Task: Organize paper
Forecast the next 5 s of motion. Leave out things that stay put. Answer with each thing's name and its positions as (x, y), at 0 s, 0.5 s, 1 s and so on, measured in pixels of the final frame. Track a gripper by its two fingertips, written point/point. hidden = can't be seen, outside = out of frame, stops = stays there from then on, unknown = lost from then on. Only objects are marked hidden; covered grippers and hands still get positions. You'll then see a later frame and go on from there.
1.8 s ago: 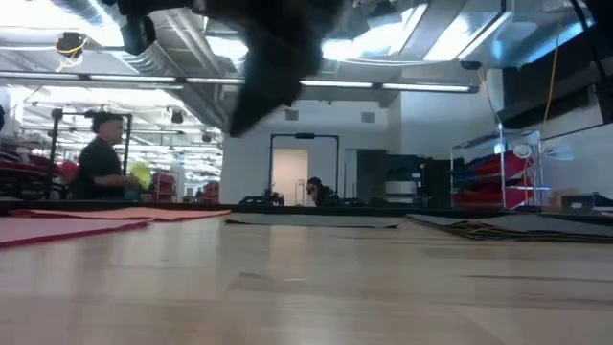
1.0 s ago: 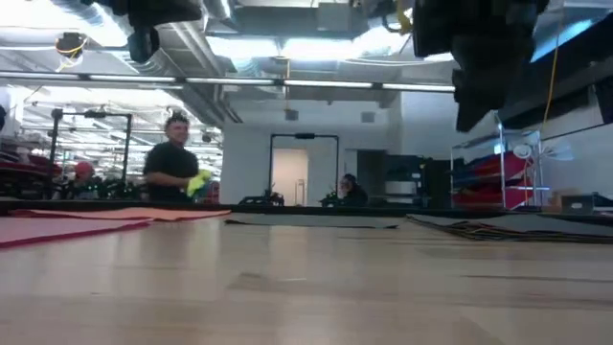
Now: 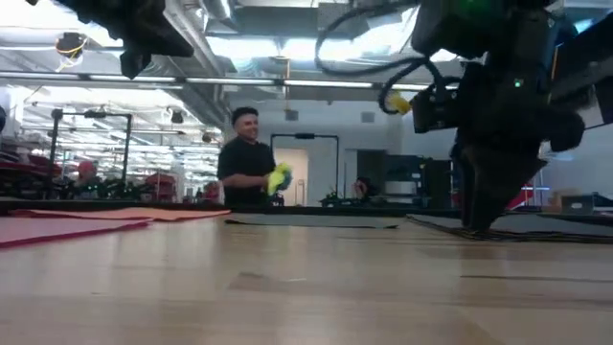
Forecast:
black paper sheet: (525, 224) (525, 225) (523, 224) (523, 224) (523, 223) (523, 223) (523, 224) (502, 216) (458, 198) (400, 199) (366, 213)
right gripper: (466, 227)/(479, 233) (473, 232)/(483, 237) (476, 226)/(484, 229) (474, 213)/(481, 215) (470, 199)/(477, 200) (466, 200)/(474, 201) (475, 224)/(484, 226) (450, 200)/(457, 202) (393, 147)/(398, 148) (328, 145)/(331, 146) (293, 174)/(296, 176)

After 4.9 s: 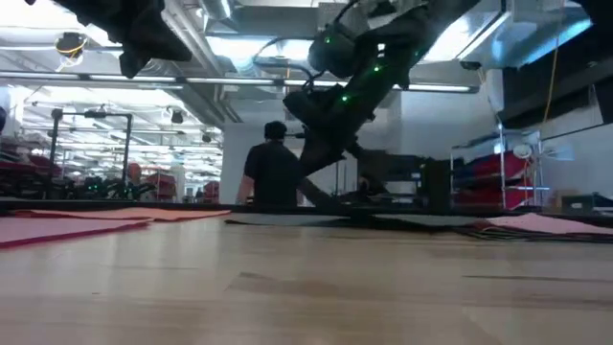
black paper sheet: (372, 214) (343, 211) (319, 209) (312, 207) (305, 206) (301, 206) (310, 217) stops
left gripper: (192, 59)/(190, 59) (190, 65)/(188, 66) (189, 70)/(187, 72) (189, 70)/(187, 72) (189, 70)/(187, 72) (187, 74)/(185, 75) (186, 75)/(184, 77) (186, 75)/(184, 77) (188, 70)/(186, 72) (189, 63)/(187, 65) (187, 59)/(185, 61)
right gripper: (298, 173)/(301, 175) (274, 175)/(277, 176) (255, 176)/(258, 177) (249, 172)/(252, 173) (243, 169)/(247, 170) (238, 166)/(242, 167) (236, 163)/(242, 169) (278, 163)/(282, 166) (307, 140)/(312, 142) (360, 137)/(366, 139) (468, 113)/(476, 115)

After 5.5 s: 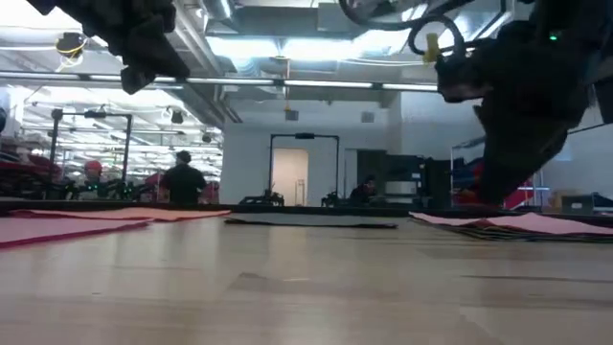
pink paper sheet: (529, 223) (529, 223) (529, 223) (529, 224) (529, 224) (529, 224) (526, 223) (524, 223) (478, 205) (370, 191) (198, 205)
left gripper: (190, 74)/(188, 76) (190, 75)/(188, 77) (190, 77)/(189, 79) (186, 81)/(184, 83) (178, 86)/(176, 88) (170, 91)/(168, 93) (171, 92)/(169, 94) (169, 94)/(167, 96) (169, 95)/(166, 97) (187, 23)/(185, 24) (234, 10)/(232, 10)
right gripper: (478, 199)/(489, 204) (468, 193)/(477, 197) (457, 187)/(466, 189) (462, 195)/(470, 197) (478, 212)/(487, 215) (493, 230)/(503, 234) (467, 217)/(478, 218) (469, 218)/(477, 220) (428, 160)/(435, 161) (279, 48)/(283, 51) outside

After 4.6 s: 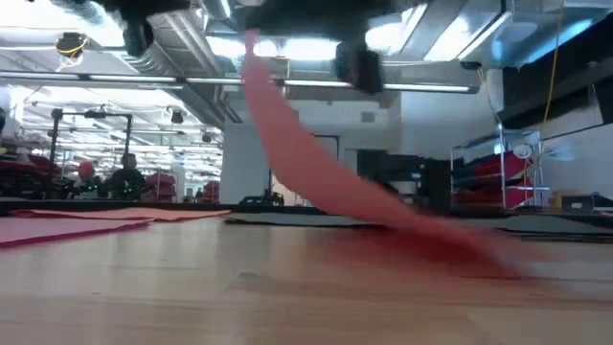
pink paper sheet: (347, 190) (161, 209) (53, 225) (96, 241) (123, 250) (122, 250) (111, 248) (85, 242) (61, 237) (41, 234) (32, 232)
left gripper: (192, 5)/(190, 6) (245, 11)/(243, 11) (268, 23)/(266, 23) (274, 22)/(272, 22) (237, 20)/(235, 21) (174, 18)/(172, 20) (171, 21)/(169, 23) (168, 27)/(166, 29) (166, 34)/(164, 36) (164, 39)/(162, 41) (162, 41)/(160, 43)
right gripper: (245, 25)/(249, 28) outside outside outside outside (282, 166)/(288, 166) (277, 220)/(286, 221) (235, 214)/(242, 215) (197, 210)/(203, 212) (175, 219)/(181, 221) (169, 182)/(178, 186)

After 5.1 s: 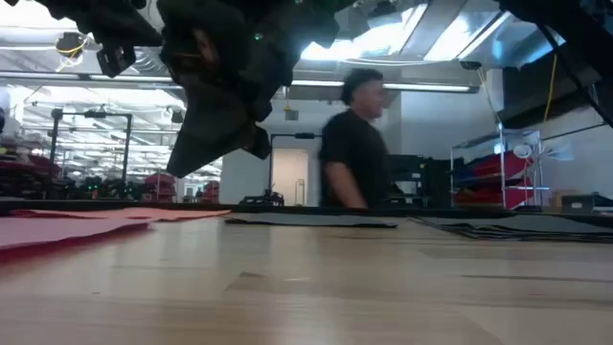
left gripper: (162, 41)/(160, 43) (161, 42)/(159, 44) (158, 42)/(156, 44) (120, 34)/(118, 35) (74, 45)/(71, 45) (40, 90)/(37, 90) (40, 138)/(36, 138) (2, 206)/(0, 206) outside outside (49, 161)/(38, 161)
right gripper: (169, 172)/(178, 177) (48, 250)/(62, 257) (8, 216)/(10, 222) (50, 122)/(58, 131) (245, 70)/(250, 73) (311, 24)/(316, 26) outside outside outside outside outside

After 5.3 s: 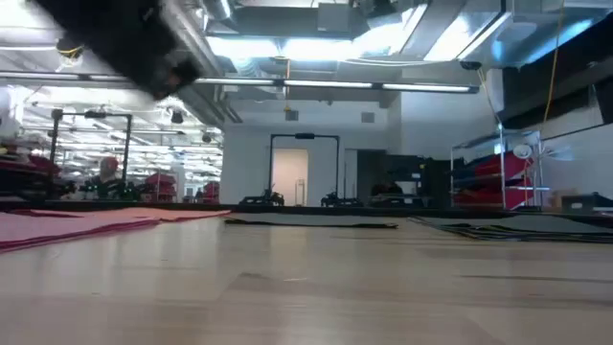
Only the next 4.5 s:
black paper sheet: (530, 224) (530, 224) (530, 224) (530, 224) (530, 224) (530, 224) (530, 225) (530, 226) (510, 218) (419, 200)
left gripper: (81, 38)/(77, 36) (65, 32)/(61, 32) (90, 31)/(86, 32) (239, 46)/(237, 49) (239, 55)/(237, 58) stops
right gripper: outside outside (501, 160)/(508, 165) (491, 209)/(500, 216) (486, 219)/(496, 226) (486, 220)/(493, 224) (489, 229)/(501, 236) (493, 235)/(504, 239) (474, 194)/(481, 196) (368, 145)/(373, 148)

